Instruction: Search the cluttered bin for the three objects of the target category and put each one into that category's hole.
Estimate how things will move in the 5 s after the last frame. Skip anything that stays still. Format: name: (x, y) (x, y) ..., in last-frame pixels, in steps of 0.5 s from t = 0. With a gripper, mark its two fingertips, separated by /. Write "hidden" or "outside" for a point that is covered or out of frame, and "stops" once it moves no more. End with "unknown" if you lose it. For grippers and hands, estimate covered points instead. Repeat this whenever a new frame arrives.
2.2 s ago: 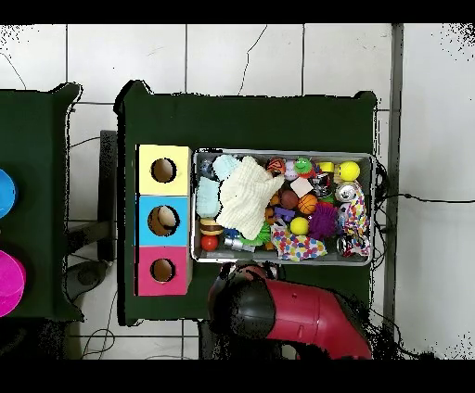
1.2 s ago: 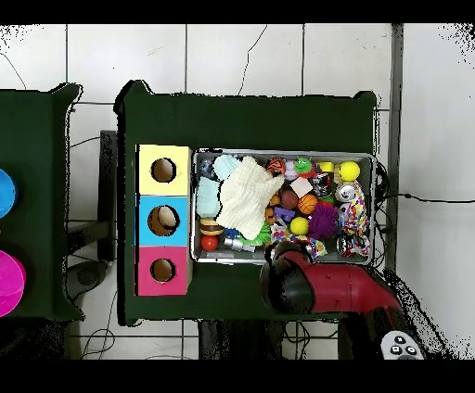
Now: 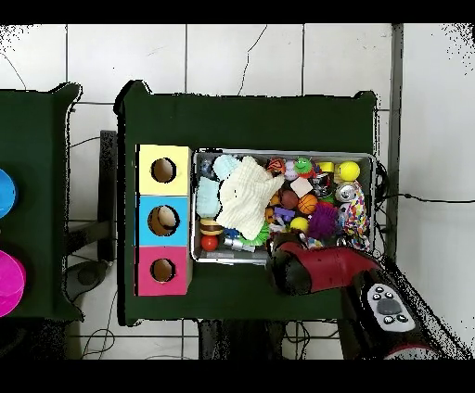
polka-dot cloth: (296, 243) (296, 244) (296, 247) (296, 251) (296, 251) (296, 250) (290, 236) (276, 214) (242, 195) (207, 187) (183, 182)
gripper: (280, 232)/(293, 228) (276, 238)/(288, 233) (284, 244)/(296, 239) (287, 247)/(299, 242) (293, 243)/(293, 243) (291, 240)/(291, 240) (283, 225)/(283, 225) (261, 195)/(261, 195) (225, 179)/(225, 179) (187, 171)/(187, 171) (170, 169)/(170, 169)

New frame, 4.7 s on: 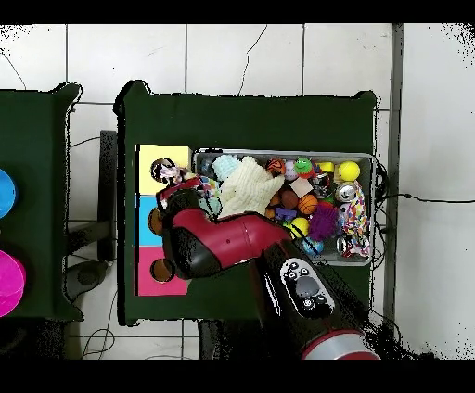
polka-dot cloth: (193, 185) (177, 181) (153, 180) (140, 179) (142, 177) (142, 175) (144, 174) (146, 171) (154, 163) (157, 163) (157, 165)
gripper: (177, 170)/(177, 170) (164, 168)/(164, 168) (132, 168)/(132, 168) (128, 171)/(128, 171) (131, 174)/(131, 174) (132, 172)/(132, 172) (132, 171)/(132, 171) (134, 167)/(134, 167) (148, 152)/(148, 152) (156, 153)/(156, 153) (156, 160)/(156, 160)

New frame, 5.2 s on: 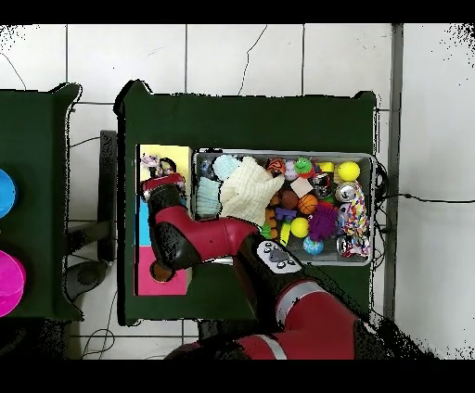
gripper: (157, 161)/(157, 161) (158, 162)/(158, 162) (169, 164)/(169, 164) (172, 165)/(172, 165) (171, 163)/(171, 163) (172, 162)/(172, 162) (169, 162)/(173, 161) (162, 161)/(174, 160) (162, 162)/(174, 160) (171, 162)/(171, 162) (172, 162)/(172, 162)

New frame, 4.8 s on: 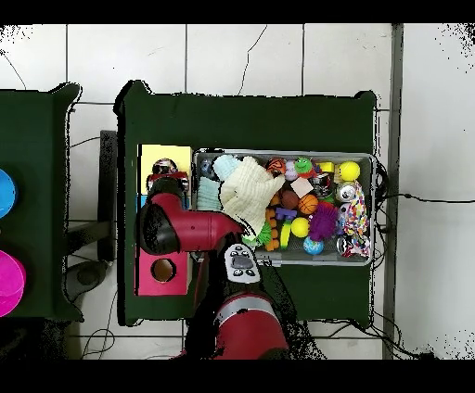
gripper: (172, 162)/(172, 162) (172, 162)/(172, 162) (172, 164)/(172, 164) (172, 166)/(172, 166) (172, 167)/(172, 167) (172, 167)/(172, 167) (171, 166)/(171, 166) (167, 166)/(174, 165) (162, 167)/(177, 165) (162, 165)/(177, 163) (160, 162)/(176, 160)

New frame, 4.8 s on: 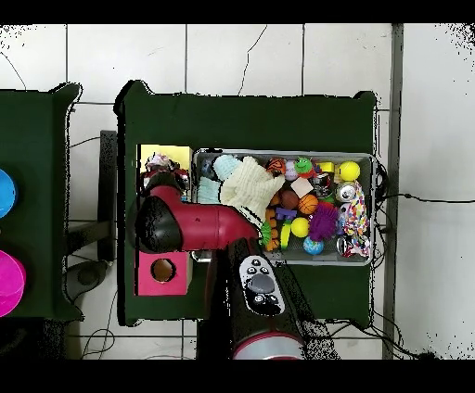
gripper: (160, 163)/(176, 162) (162, 162)/(178, 160) (160, 161)/(177, 159) (156, 160)/(173, 159) (164, 160)/(171, 160) (171, 162)/(171, 162) (171, 167)/(171, 167) (170, 179)/(170, 179) (169, 173)/(169, 173) (169, 169)/(169, 169) (169, 163)/(169, 163)

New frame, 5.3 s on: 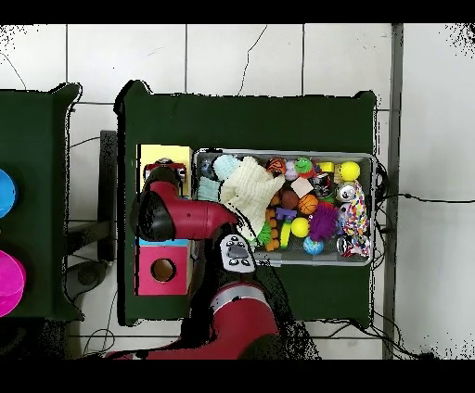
gripper: (169, 154)/(169, 154) (169, 156)/(169, 156) (168, 162)/(168, 162) (166, 155)/(166, 155) (167, 141)/(167, 141) (172, 142)/(172, 142) (223, 149)/(223, 149) (271, 165)/(271, 165) (289, 175)/(289, 175) (305, 184)/(305, 184) (325, 180)/(325, 180)

